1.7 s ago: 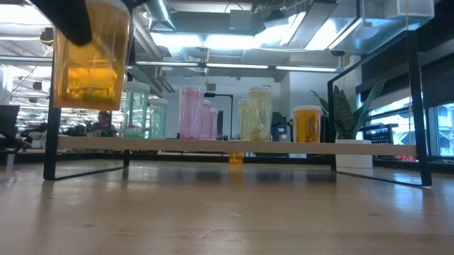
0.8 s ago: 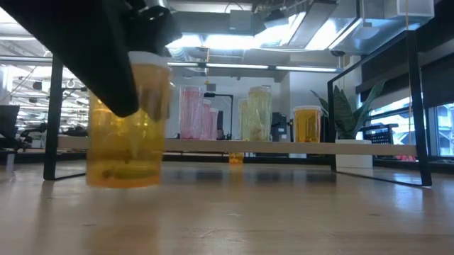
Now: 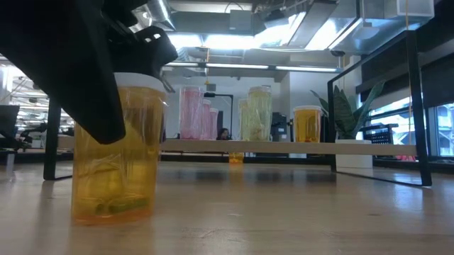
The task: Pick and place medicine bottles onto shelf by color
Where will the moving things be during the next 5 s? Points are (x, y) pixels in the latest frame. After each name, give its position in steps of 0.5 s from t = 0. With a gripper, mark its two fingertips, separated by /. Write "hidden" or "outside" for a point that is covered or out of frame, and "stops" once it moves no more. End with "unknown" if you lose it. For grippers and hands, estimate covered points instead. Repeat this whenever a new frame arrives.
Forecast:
robot's left gripper: (158, 142)/(119, 138) (169, 131)/(105, 115) (157, 18)/outside outside outside outside outside outside outside outside outside

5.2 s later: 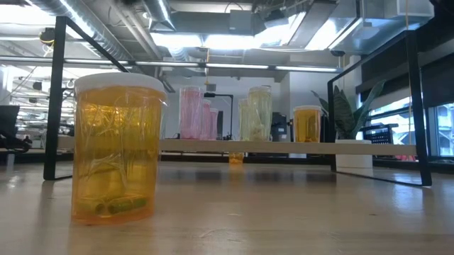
orange pill bottle with green capsules: (117, 149) (117, 149) (117, 149) (117, 148) (118, 146) (166, 99) (245, 21) (283, 7) (312, 9) (317, 37) (309, 84)
robot's right gripper: outside outside/(106, 49) (131, 64)/(107, 81) (132, 107)/(104, 111) (125, 114)/(109, 115) (135, 109)/(121, 114) outside outside outside (309, 24)/(305, 36) (307, 73)/(302, 79)

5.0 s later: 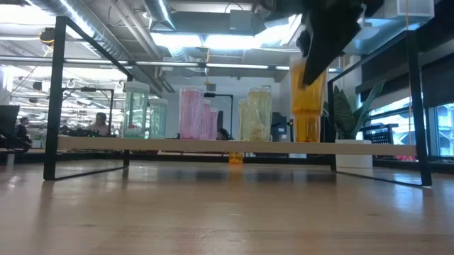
orange pill bottle with green capsules: (309, 84) (314, 114) (313, 114) (311, 115) stops
robot's right gripper: (307, 73)/(302, 79) (315, 102)/(308, 104) (312, 103)/(306, 103) (309, 103)/(303, 102) (307, 101)/(301, 99) (304, 56)/(297, 60) outside outside outside outside outside

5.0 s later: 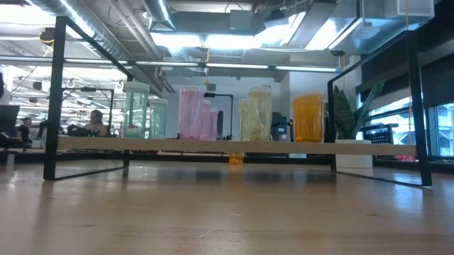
robot's left gripper: outside (210, 42)/(211, 36) (221, 81)/(218, 78) (232, 116)/(231, 113) (233, 126)/(234, 126) (230, 129)/(232, 130) (233, 133)/(235, 135) (230, 145)/(236, 147) (230, 144)/(236, 147) (234, 144)/(239, 147) (235, 144)/(238, 146)
robot's right gripper: outside outside outside/(290, 4) outside/(291, 5) outside/(288, 3) outside/(287, 6) (284, 2)/(286, 9) stops

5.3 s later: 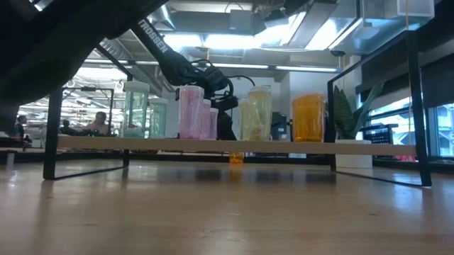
orange pill bottle: (237, 151) (236, 133) (236, 99) (244, 57) (273, 1) (323, 25) (321, 87) (313, 96) (311, 97) (308, 101) (308, 101)
robot's left gripper: (236, 144)/(238, 146) (234, 132)/(237, 133) (231, 100)/(233, 99) (241, 52)/(242, 48) outside (318, 6)/outside (318, 73)/(321, 70) (311, 82)/(313, 80) (310, 83)/(313, 80) (306, 88)/(309, 85) (306, 88)/(309, 85)
robot's right gripper: (283, 2)/(285, 9) (284, 2)/(285, 9) outside outside outside outside outside outside outside outside outside

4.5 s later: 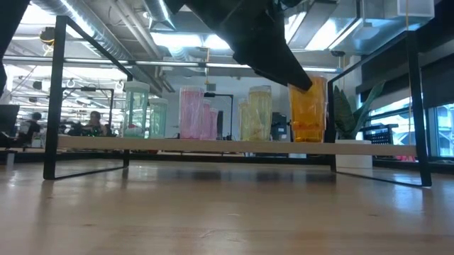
orange pill bottle: (308, 101) (308, 101) (306, 104) (302, 111) stops
robot's left gripper: (306, 88)/(309, 85) (306, 88)/(309, 85) (305, 90)/(307, 88) (302, 96)/(305, 94) (301, 92)/(306, 87) (269, 14)/(271, 6) outside outside outside outside outside

